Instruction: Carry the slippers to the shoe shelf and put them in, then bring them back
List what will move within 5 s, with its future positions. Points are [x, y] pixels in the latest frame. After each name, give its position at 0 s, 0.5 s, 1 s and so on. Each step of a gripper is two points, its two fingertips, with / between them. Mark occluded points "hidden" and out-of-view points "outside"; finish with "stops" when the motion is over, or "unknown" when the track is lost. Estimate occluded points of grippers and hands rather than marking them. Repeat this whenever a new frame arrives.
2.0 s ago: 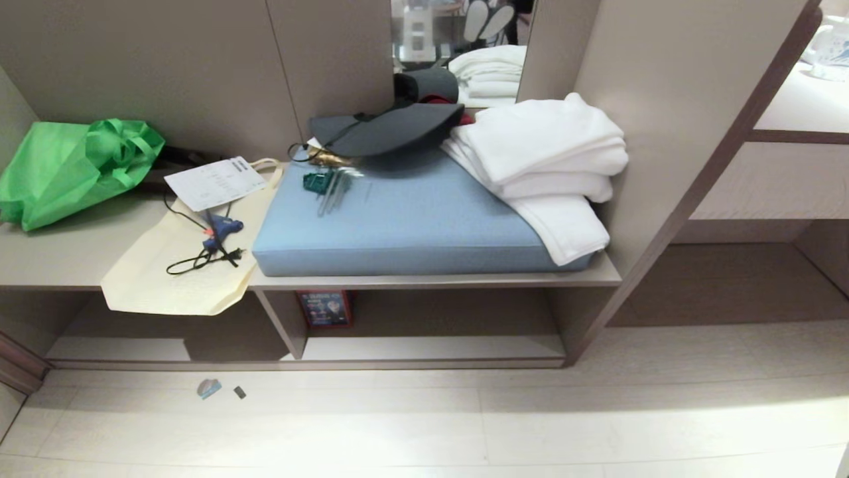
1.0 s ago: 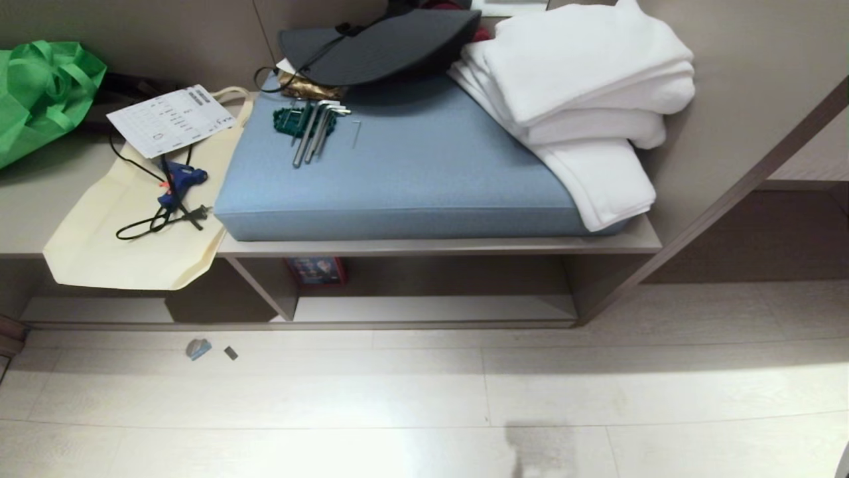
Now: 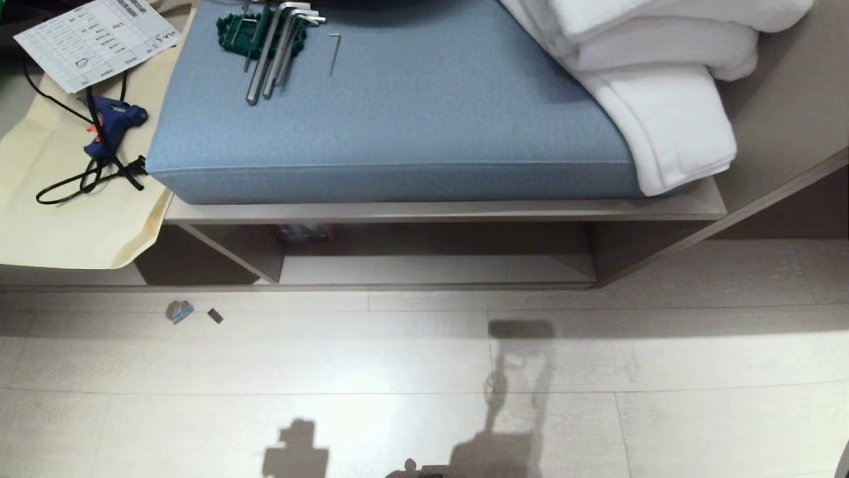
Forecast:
black slipper: hidden hidden hidden hidden hidden hidden [828, 412] [779, 381] [713, 339] [647, 298] [625, 244]
black slipper: hidden hidden hidden hidden hidden hidden hidden hidden hidden [688, 274] [674, 228]
robot's right gripper: outside outside outside outside outside outside outside [749, 332]/[751, 332] [685, 294]/[688, 293] [664, 269]/[666, 268] [651, 213]/[653, 213]

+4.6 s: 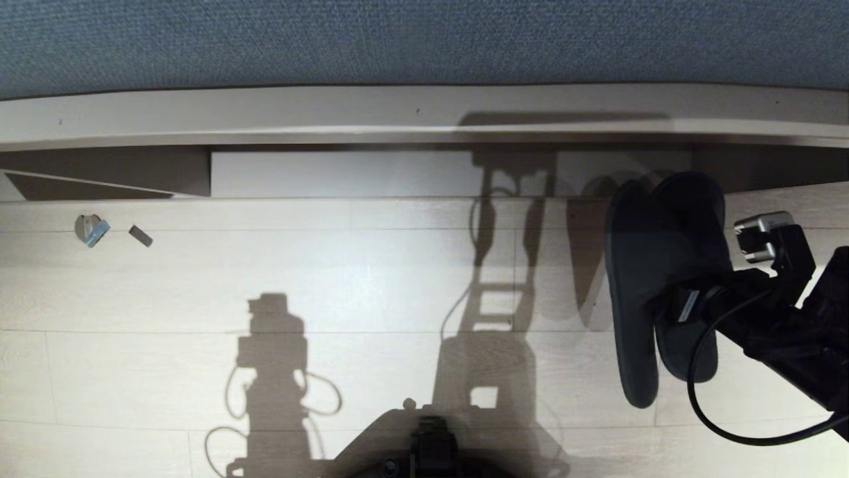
black slipper: [634, 289] [622, 232] [613, 188] [606, 162] [598, 139] [590, 139] [588, 145] stops
black slipper: [688, 274] [670, 217] [656, 173] [647, 147] [640, 124] [643, 123] [649, 125] [653, 128] stops
robot's right gripper: [659, 259]/[662, 259] [650, 202]/[652, 202] [640, 145]/[642, 145] [633, 120]/[635, 119] [634, 96]/[636, 95] [617, 99]/[641, 96] [602, 115]/[646, 110] [608, 131]/[662, 123] [614, 176]/[673, 167] [638, 203]/[675, 196] [706, 230]/[708, 230]

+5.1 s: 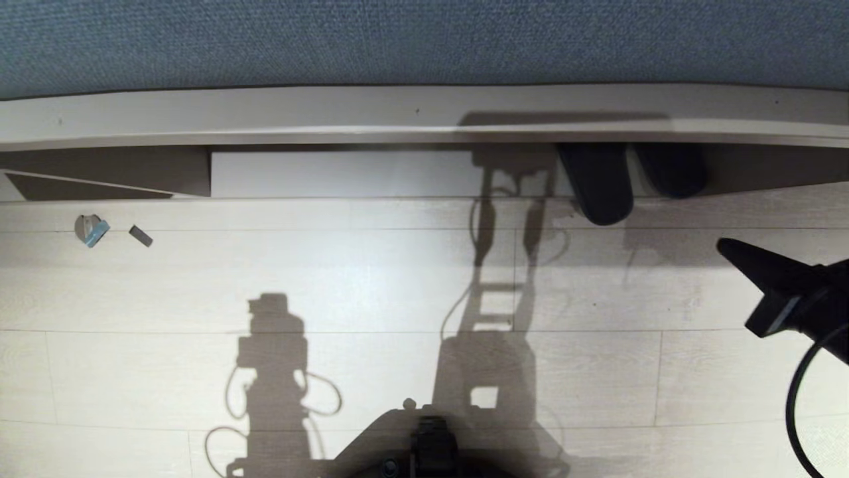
black slipper: [586, 149] [586, 149] [586, 149] [586, 149] [579, 158] [568, 172] [551, 195] [546, 203] [545, 204] [545, 206] [537, 222]
black slipper: [655, 129] [655, 129] [655, 129] [655, 129] [644, 138] [627, 153] [604, 178] [598, 186] [597, 187] [596, 188] [584, 204]
robot's right gripper: [735, 241]/[737, 240] outside outside outside stops

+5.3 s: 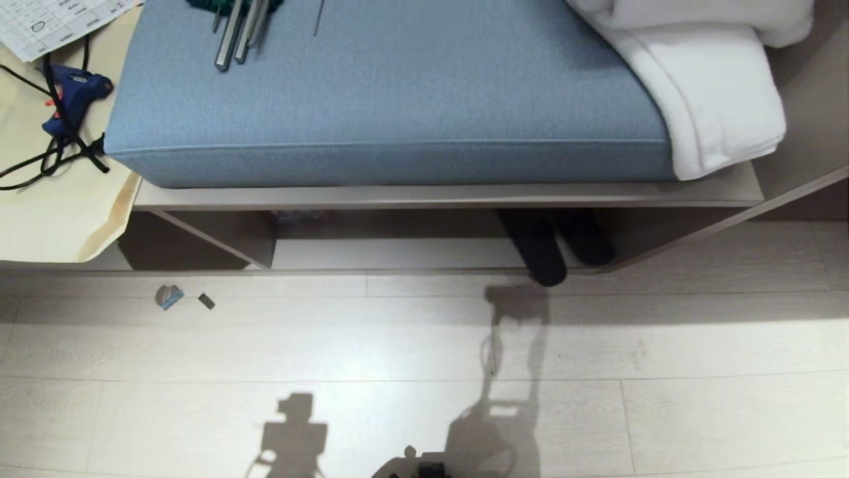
black slipper: [528, 236] [521, 256] [513, 276] [508, 296] [505, 316] [503, 335] [501, 353] [500, 370] [499, 380] stops
black slipper: [573, 220] [562, 242] [553, 263] [547, 283] [541, 303] [536, 323] [532, 341] [530, 358] [528, 368] stops

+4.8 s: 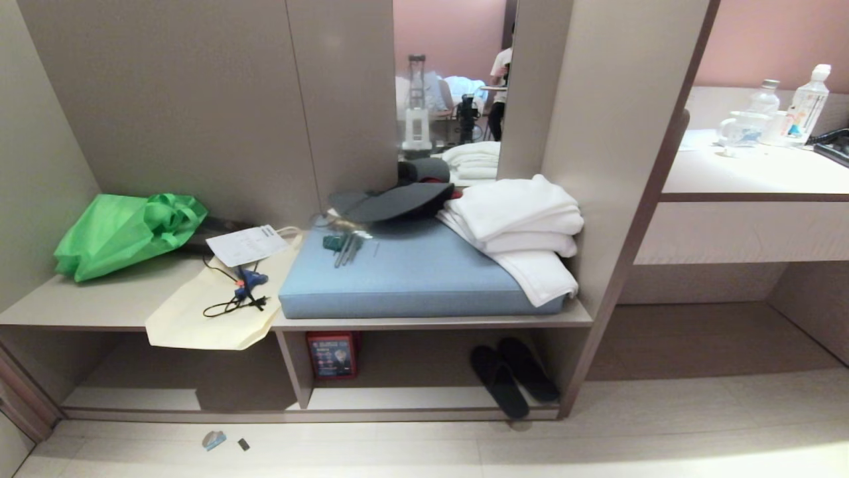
black slipper: [499, 380] [499, 380] [499, 380] [499, 380] [499, 373] [500, 355] [502, 335] [505, 316] [509, 297] [514, 279] [520, 258]
black slipper: [528, 368] [528, 368] [528, 368] [528, 368] [529, 362] [531, 343] [535, 323] [540, 304] [547, 283] [553, 264] [561, 243]

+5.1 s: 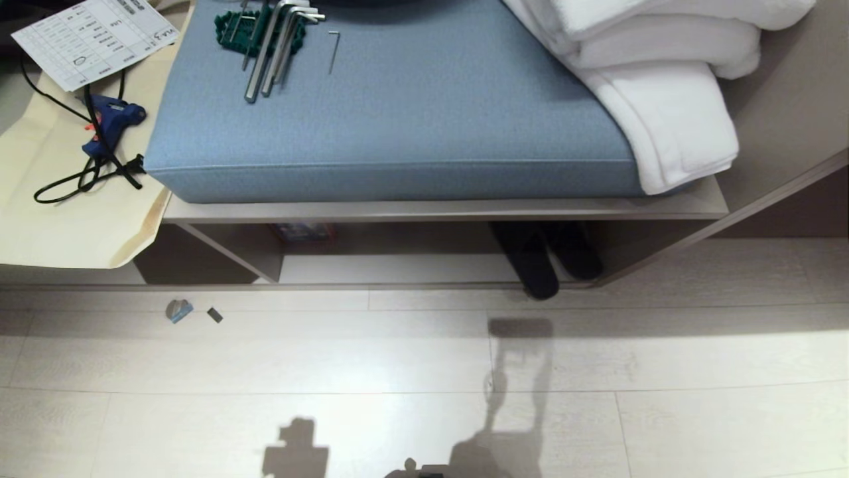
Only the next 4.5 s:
black slipper: [521, 252] [532, 231] [545, 208] [559, 183] [578, 158] [599, 138] [615, 123] stops
black slipper: [564, 238] [577, 215] [595, 191] [616, 165] [643, 139] [672, 117] [693, 101] stops
robot's right gripper: outside outside outside outside outside outside outside outside [691, 216]/[741, 204] [667, 137]/[738, 117]

